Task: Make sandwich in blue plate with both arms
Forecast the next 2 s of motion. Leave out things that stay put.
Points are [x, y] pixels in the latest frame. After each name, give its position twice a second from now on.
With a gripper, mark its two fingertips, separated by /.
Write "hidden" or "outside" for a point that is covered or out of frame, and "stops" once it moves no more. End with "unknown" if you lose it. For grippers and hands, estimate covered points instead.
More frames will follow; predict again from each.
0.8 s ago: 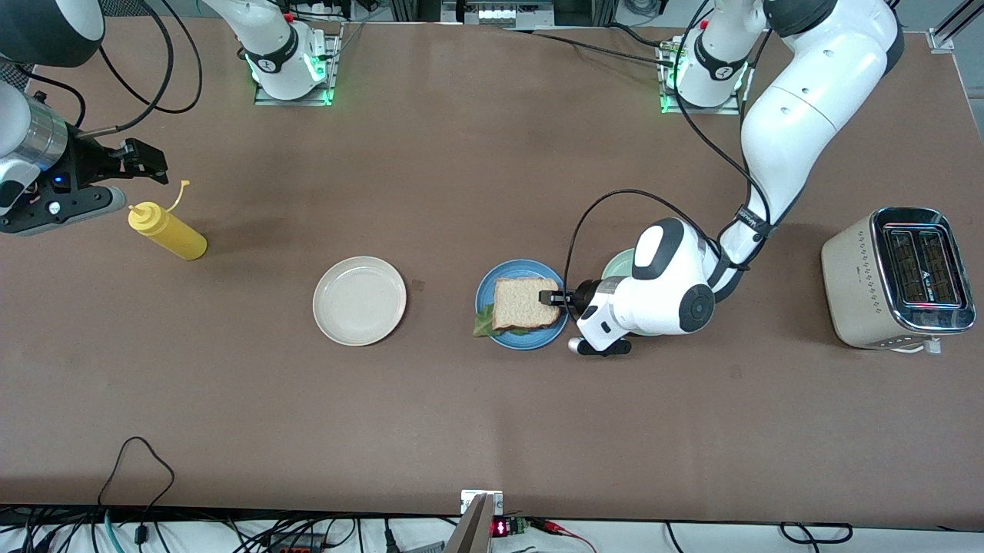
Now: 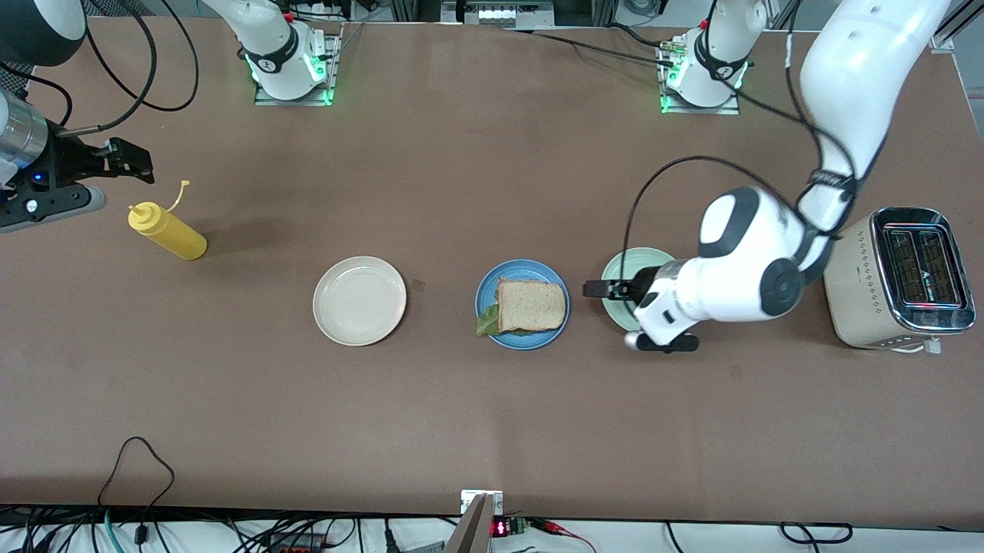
robot's left gripper: [585, 290]/[624, 292] [665, 281]/[716, 285] [708, 282]/[763, 284] [818, 270]/[879, 269] [821, 235]/[882, 234]
robot's right gripper: [87, 194]/[148, 179] [76, 193]/[138, 180] [76, 195]/[137, 182] [72, 200]/[134, 187] [69, 211]/[132, 199]

